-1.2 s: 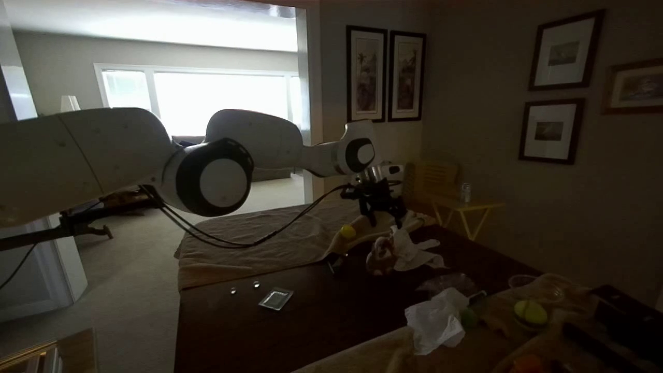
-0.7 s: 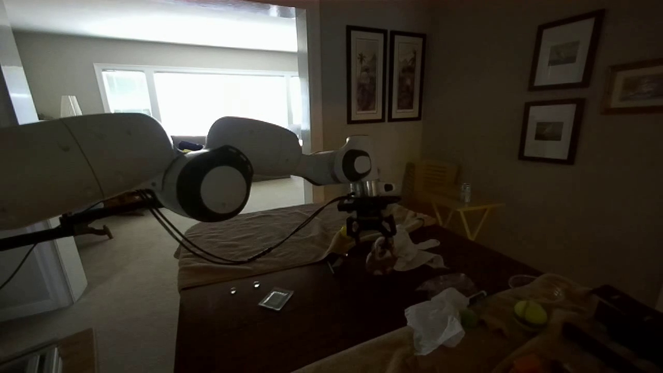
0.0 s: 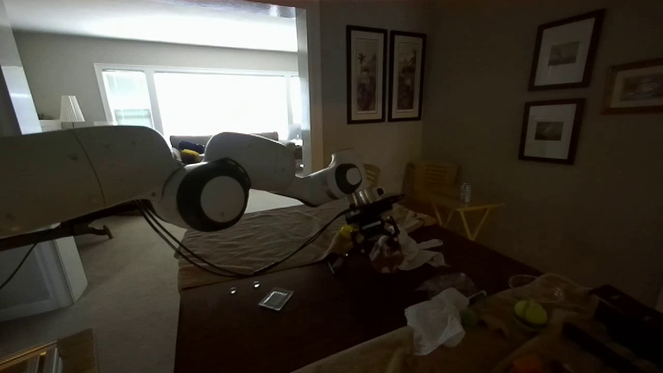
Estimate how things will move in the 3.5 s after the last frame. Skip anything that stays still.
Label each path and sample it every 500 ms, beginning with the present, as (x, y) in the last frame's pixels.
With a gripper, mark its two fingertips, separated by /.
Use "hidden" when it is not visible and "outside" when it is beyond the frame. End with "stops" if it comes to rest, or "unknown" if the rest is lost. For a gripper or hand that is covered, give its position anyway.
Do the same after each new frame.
brown and white plush toy: (386, 255) (386, 255) (383, 248) (380, 241) (377, 237) (379, 244) stops
white cloth: (415, 251) (416, 250) (411, 247) (406, 245) stops
gripper: (396, 248)/(371, 257) (393, 253)/(380, 258) (375, 245)/(372, 246) (371, 223)/(369, 223) (386, 232)/(384, 232) (378, 250)/(376, 249) (396, 233)/(384, 226) (407, 213)/(382, 207)

